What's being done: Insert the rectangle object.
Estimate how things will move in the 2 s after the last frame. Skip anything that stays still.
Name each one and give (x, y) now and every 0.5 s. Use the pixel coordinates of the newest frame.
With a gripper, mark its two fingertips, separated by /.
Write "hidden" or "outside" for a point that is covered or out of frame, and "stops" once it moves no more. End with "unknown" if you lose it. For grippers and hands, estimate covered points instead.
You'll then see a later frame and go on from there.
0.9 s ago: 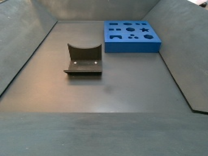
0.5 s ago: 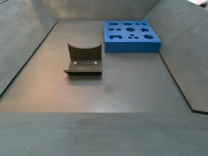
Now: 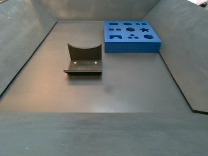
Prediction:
light blue rectangular peg: hidden hidden (115, 2) (115, 11) (112, 16)
robot gripper: outside outside outside (110, 9)/(121, 8) (107, 15)/(118, 14)

